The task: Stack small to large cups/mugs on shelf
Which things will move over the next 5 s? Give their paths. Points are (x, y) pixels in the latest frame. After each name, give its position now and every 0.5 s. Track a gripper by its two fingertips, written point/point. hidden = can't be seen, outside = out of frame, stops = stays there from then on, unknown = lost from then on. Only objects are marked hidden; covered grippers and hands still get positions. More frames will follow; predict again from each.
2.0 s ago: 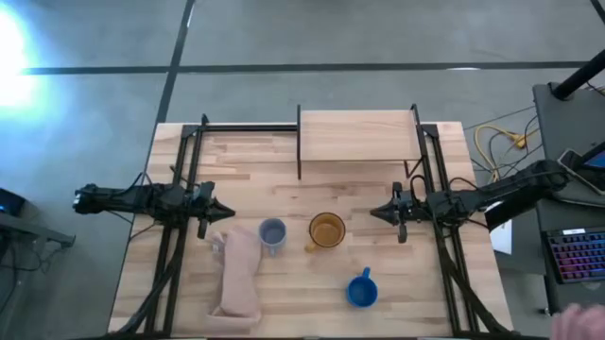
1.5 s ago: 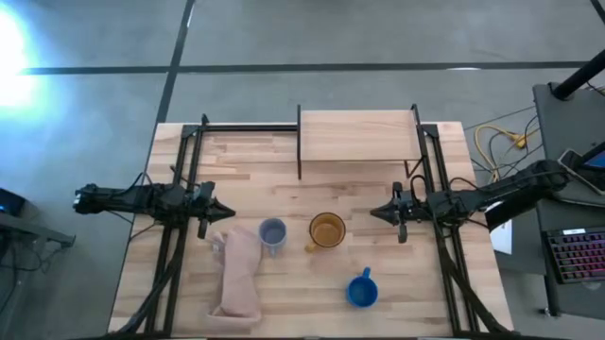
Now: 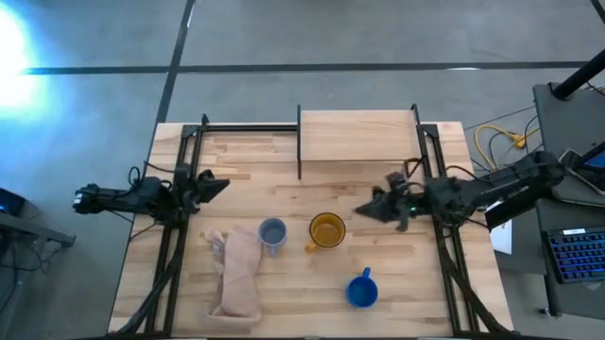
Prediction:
blue mug: (362, 291) (362, 291) (362, 291) (362, 291) (362, 291) (365, 289) (351, 242) (335, 182) (327, 124) (332, 128) (335, 130)
robot's left gripper: (230, 182)/(230, 182) (232, 193)/(232, 193) (237, 203)/(237, 203) (239, 207)/(239, 207) (239, 207)/(239, 207) (239, 204)/(239, 204) (239, 201)/(239, 201) (241, 201)/(241, 201) (239, 192)/(239, 192) (239, 186)/(239, 186) (240, 186)/(240, 186)
robot's right gripper: (351, 211)/(351, 211) (376, 241)/(376, 241) (380, 302)/(380, 301) (373, 294)/(383, 294) (373, 291)/(384, 292) (376, 290)/(379, 290) (375, 248)/(375, 248) (349, 166)/(349, 166) (326, 122)/(326, 122) (341, 121)/(341, 121) (342, 118)/(342, 118)

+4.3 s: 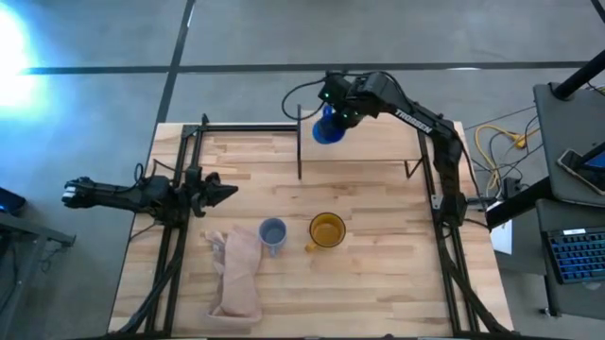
robot's right gripper: (340, 122)/(340, 122) (344, 119)/(344, 119) (338, 124)/(338, 124) (336, 123)/(339, 118) (339, 106)/(343, 102) (337, 108)/(337, 108) (321, 114)/(321, 114) (312, 116)/(312, 116) (340, 98)/(340, 98) (330, 143)/(330, 143) (309, 161)/(309, 161)

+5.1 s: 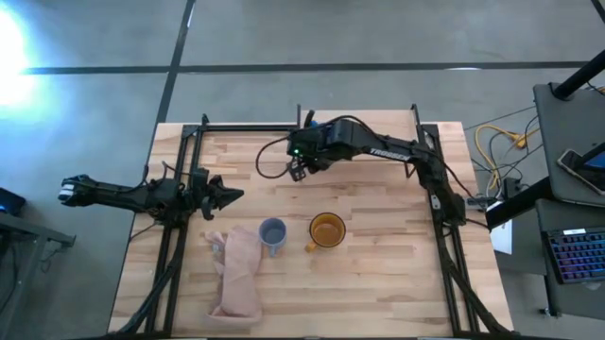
robot's left gripper: (245, 194)/(245, 194) (245, 196)/(245, 196) (245, 196)/(245, 196) (245, 199)/(245, 199) (246, 170)/(246, 170) (289, 132)/(289, 132) (301, 98)/(301, 98) (310, 98)/(310, 98) (311, 108)/(311, 108) (312, 107)/(312, 107) (312, 116)/(312, 116)
robot's right gripper: (312, 162)/(312, 162) (324, 153)/(324, 153) (328, 140)/(329, 140) (331, 138)/(331, 138) (353, 107)/(353, 107) (358, 106)/(358, 106) (359, 104)/(359, 104) (354, 123)/(354, 123) (348, 130)/(348, 130) (344, 134)/(344, 134) (342, 136)/(342, 136)

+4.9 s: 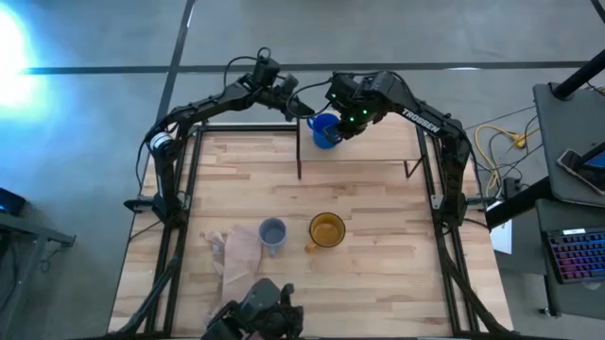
robot's left gripper: (314, 112)/(314, 112) (312, 112)/(312, 112) (311, 113)/(311, 113) (311, 116)/(311, 116) (311, 118)/(311, 118) (306, 115)/(306, 115) (296, 114)/(296, 114) (287, 123)/(287, 123) (271, 150)/(271, 150) (273, 162)/(273, 162) (270, 185)/(271, 187)
robot's right gripper: (342, 136)/(342, 136) (340, 135)/(340, 134) (360, 121)/(360, 121) (355, 131)/(355, 131) (348, 128)/(349, 128) (342, 131)/(342, 131) (334, 127)/(335, 127) (344, 121)/(344, 121) (379, 126)/(379, 126) (389, 152)/(397, 149) (401, 163)/(412, 159)

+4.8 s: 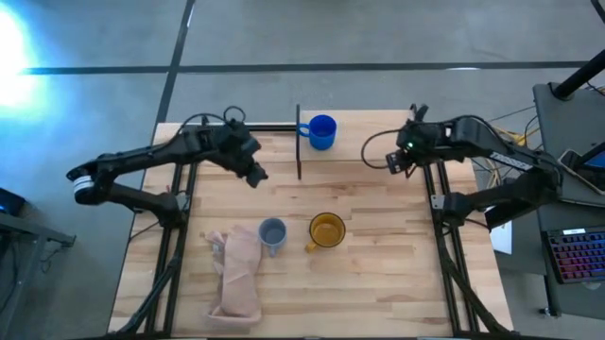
gray mug: (272, 235) (272, 235) (272, 235) (272, 235) (275, 236) (275, 236) (285, 219) (295, 203) (299, 191) (302, 192) (311, 192)
robot's left gripper: (269, 175)/(269, 175) (270, 200)/(273, 203) (269, 215)/(273, 219) (266, 220)/(269, 225) (272, 223)/(275, 227) (272, 223)/(274, 227) (274, 221)/(274, 222) (284, 199)/(284, 199) (297, 173)/(297, 173) (302, 176)/(303, 177) (313, 179)/(313, 179)
robot's right gripper: (397, 160)/(408, 156) (402, 167)/(413, 162) (402, 168)/(412, 162) (402, 168)/(412, 162) (402, 168)/(413, 162) (403, 169)/(413, 163) (403, 175)/(413, 169) (395, 192)/(405, 186) (395, 177)/(405, 173) (401, 175)/(408, 171) (400, 174)/(406, 171)

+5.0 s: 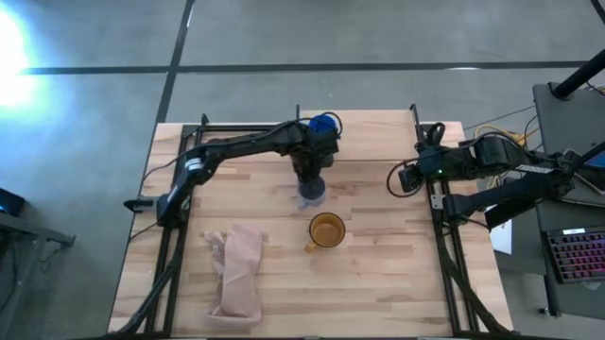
gray mug: (311, 192) (310, 192) (309, 192) (308, 192) (289, 205) (280, 214) stops
amber glass mug: (326, 230) (326, 230) (326, 230) (326, 230) (326, 230) (326, 230) (325, 230) (324, 228) (324, 232) (324, 239) (325, 246)
robot's left gripper: (313, 179)/(313, 179) (315, 180)/(315, 180) (313, 183)/(313, 183) (309, 177)/(309, 177) (287, 186)/(287, 186) (278, 203)/(278, 203) stops
robot's right gripper: (400, 174)/(406, 171) (400, 174)/(406, 171) (400, 174)/(406, 171) (402, 173)/(408, 171) (396, 185)/(402, 182) (360, 202)/(360, 202) (327, 213)/(327, 213) (309, 216)/(309, 216) (313, 205)/(313, 205) (316, 212)/(316, 212) (325, 220)/(325, 220)

